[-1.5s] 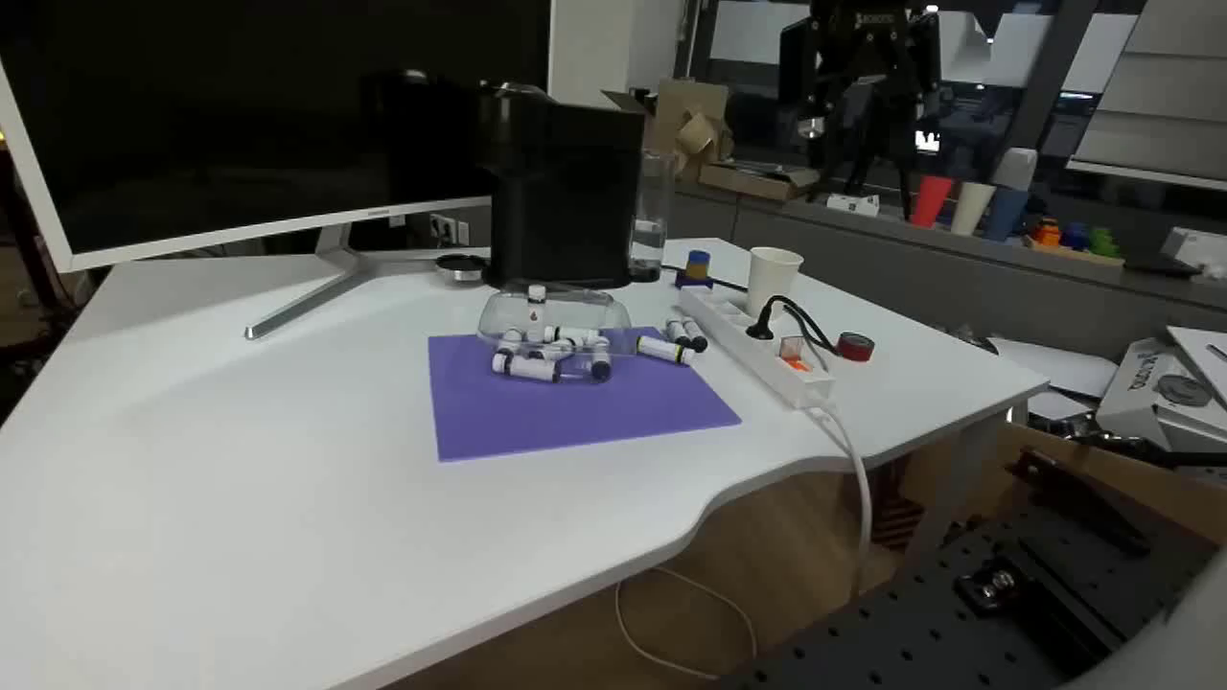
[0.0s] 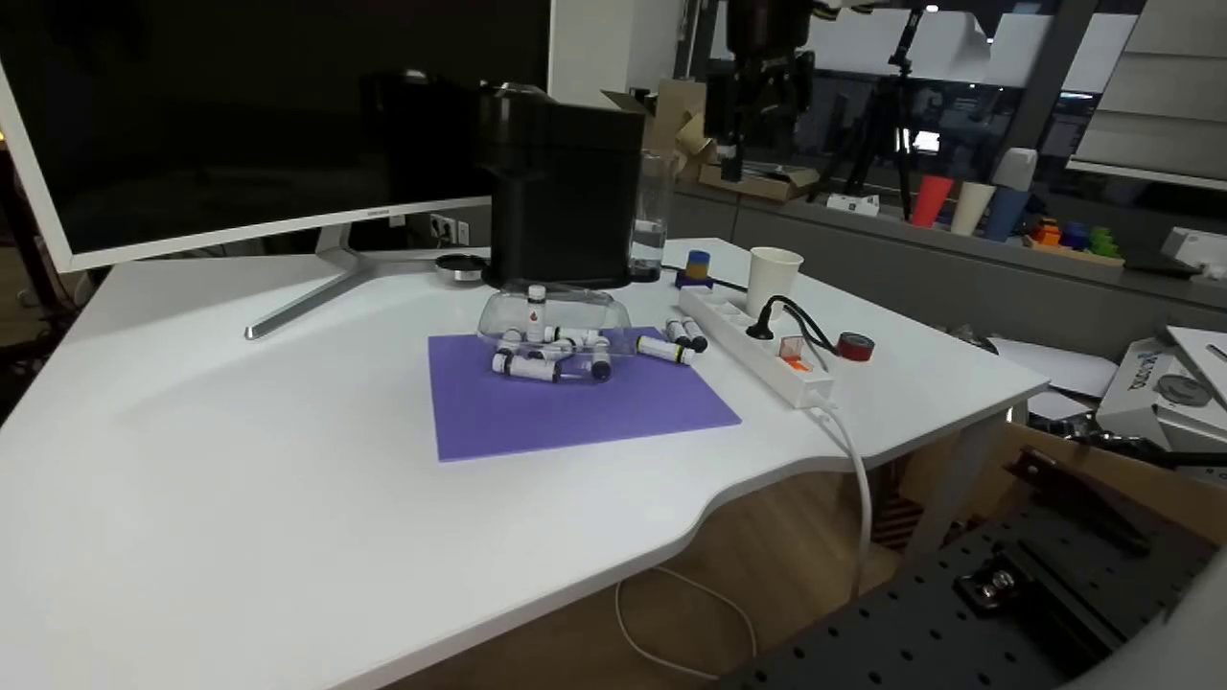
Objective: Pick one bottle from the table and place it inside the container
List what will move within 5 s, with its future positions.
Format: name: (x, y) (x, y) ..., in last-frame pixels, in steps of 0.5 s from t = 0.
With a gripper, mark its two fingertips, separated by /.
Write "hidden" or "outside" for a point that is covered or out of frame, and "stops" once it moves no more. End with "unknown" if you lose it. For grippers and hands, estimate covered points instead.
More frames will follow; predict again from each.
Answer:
gripper: (779, 157)/(733, 178) (715, 196)/(695, 216) (700, 227)/(676, 246) (686, 278)/(662, 297) (686, 276)/(663, 296) (691, 298)/(672, 322) (677, 321)/(666, 349) (663, 338)/(657, 361) (661, 339)/(660, 346) (663, 335)/(662, 342) (668, 338)/(662, 360)

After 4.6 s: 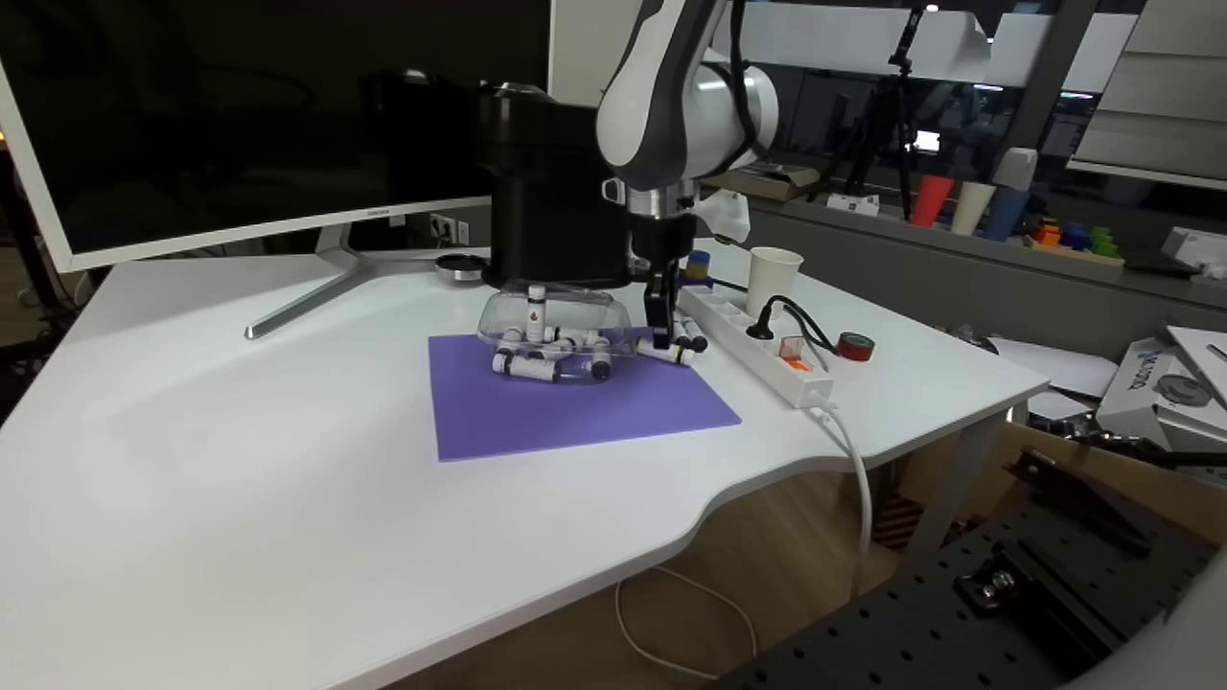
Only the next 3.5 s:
white bottle with yellow band: (665, 351) (665, 351) (664, 351) (652, 293) (615, 276) (582, 298) (564, 333) (558, 355)
gripper: (664, 335)/(661, 345) (667, 339)/(662, 362) (663, 349)/(660, 359) (653, 293)/(650, 301) (616, 266)/(612, 274) (580, 296)/(576, 304) (571, 313)/(562, 330) (579, 287)/(562, 313)

